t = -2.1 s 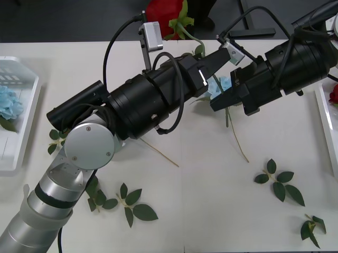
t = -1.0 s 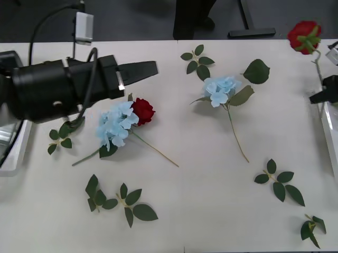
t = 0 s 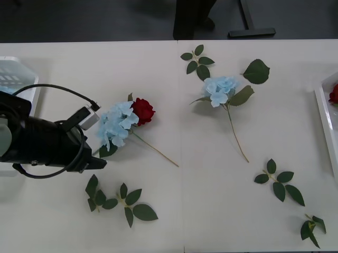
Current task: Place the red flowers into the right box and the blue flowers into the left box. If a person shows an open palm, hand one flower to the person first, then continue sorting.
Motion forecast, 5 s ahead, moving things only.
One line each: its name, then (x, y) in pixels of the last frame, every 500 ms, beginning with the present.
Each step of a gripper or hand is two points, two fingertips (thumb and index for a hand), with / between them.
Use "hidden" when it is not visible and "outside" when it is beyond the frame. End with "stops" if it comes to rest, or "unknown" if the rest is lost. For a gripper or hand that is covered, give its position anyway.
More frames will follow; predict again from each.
blue hydrangea: (226, 106) (226, 106) (226, 106) (226, 106) (226, 106) (226, 98) (226, 89) (215, 65) (186, 32) (164, 27) (159, 32)
blue hydrangea: (127, 130) (127, 130) (127, 130) (127, 130) (127, 130) (127, 130) (127, 130) (127, 130) (129, 127) (132, 124) (130, 127)
robot's left gripper: (103, 163)/(87, 141) (106, 171)/(89, 151) (104, 165)/(87, 146) (102, 163)/(86, 145) (103, 164)/(88, 147) (102, 165)/(91, 152) (98, 162)/(92, 156) (94, 159)/(94, 158) (97, 153)/(96, 153) (94, 142)/(94, 142) (93, 140)/(93, 139)
robot's right gripper: outside outside (301, 111)/(316, 104) (248, 113)/(268, 107) (222, 121)/(244, 115) (222, 124)/(235, 119) (224, 122)/(224, 122) (221, 76)/(221, 76) (184, 49)/(184, 49) (157, 57)/(157, 57) (156, 60)/(156, 60)

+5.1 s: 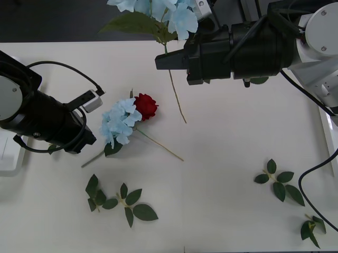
blue hydrangea: (158, 33) (158, 32) (158, 32) (157, 31) (157, 31) (157, 30) (153, 27) (133, 23) (102, 18) (72, 14) (77, 10)
robot's left gripper: (94, 140)/(92, 139) (123, 136)/(115, 123) (121, 131)/(115, 111) (176, 121)/(159, 104) (194, 112)/(180, 99) (187, 104)/(187, 104) (186, 100)/(186, 100) (157, 90)/(157, 90) (110, 78)/(110, 78) (105, 76)/(105, 76) (100, 66)/(100, 66)
robot's right gripper: (156, 60)/(156, 60) (156, 60)/(156, 60) (155, 60)/(156, 60) (155, 61)/(155, 60) (155, 61)/(155, 60) (155, 60)/(155, 60) (152, 58)/(158, 53) (149, 58)/(161, 49) (164, 57)/(175, 49) (166, 59)/(176, 51) (166, 61)/(176, 51)

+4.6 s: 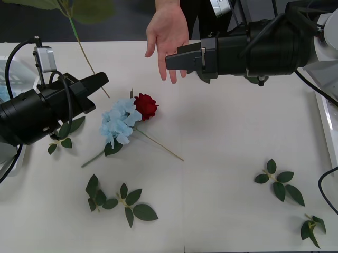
blue hydrangea: (66, 13) (79, 9) (93, 5) (108, 2) hidden hidden hidden (180, 3) (177, 5) (176, 2) (180, 2)
human hand: (147, 56)/(164, 79) (146, 54)/(160, 75) (146, 52)/(155, 70) (133, 40)/(141, 52) (115, 9)/(123, 10) (120, 2)/(125, 4) (137, 4)/(143, 5) (167, 7)/(173, 7) outside (164, 6)/(169, 7) outside
robot's left gripper: (105, 76)/(105, 76) (98, 59)/(98, 59) (106, 39)/(106, 39) (125, 33)/(124, 33) (130, 13)/(129, 13) (129, 10)/(129, 10) (139, 11)/(118, 6) (142, 13)/(120, 8) (129, 74)/(114, 61) (124, 124)/(113, 113) (138, 131)/(126, 135)
robot's right gripper: (166, 59)/(176, 51) (166, 61)/(176, 51) (166, 61)/(176, 51) (166, 60)/(176, 51) (166, 59)/(176, 50) (166, 59)/(176, 50) (166, 58)/(176, 50) (166, 58)/(176, 50) (221, 88)/(227, 77) (254, 98)/(252, 83) (255, 94)/(253, 73)

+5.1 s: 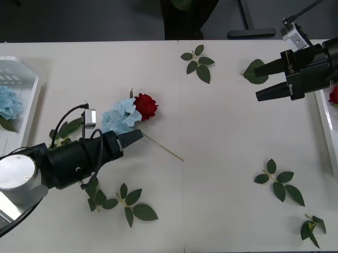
robot's left gripper: (141, 134)/(129, 140) (133, 159)/(117, 161) (146, 143)/(124, 156) (167, 135)/(142, 151) (163, 123)/(140, 140) (149, 118)/(127, 135) (142, 122)/(132, 129) (136, 125)/(135, 125) (123, 126)/(123, 127) (119, 118)/(106, 124) (141, 121)/(114, 138)

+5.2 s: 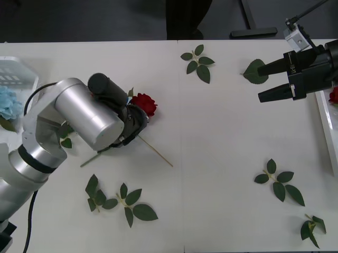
blue hydrangea: (125, 126) (124, 125) (119, 121) (119, 121) (119, 121) (112, 108) (103, 90) hidden hidden hidden hidden
robot's left gripper: (146, 121)/(123, 139) (147, 119)/(124, 135) (142, 120)/(118, 131) (135, 125)/(125, 129) (130, 127)/(130, 127) (127, 122)/(127, 122) (79, 87)/(78, 87) outside outside outside outside

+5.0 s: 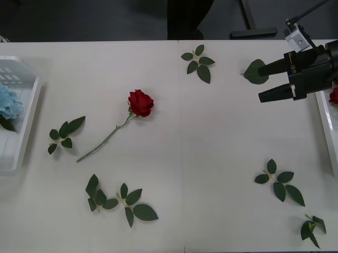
human hand: outside outside outside outside (147, 44)/(159, 63) (147, 48)/(160, 68) (148, 49)/(162, 68) (150, 48)/(164, 66) (152, 47)/(166, 65) (151, 48)/(165, 65) (148, 47)/(163, 65)
robot's left gripper: outside outside (75, 109)/(52, 89) (112, 121)/(94, 100) (129, 126)/(112, 107) (129, 126)/(112, 107) (132, 130)/(114, 112) (139, 131)/(122, 115) (138, 132)/(122, 116) (130, 125)/(129, 125) (129, 125)/(129, 125)

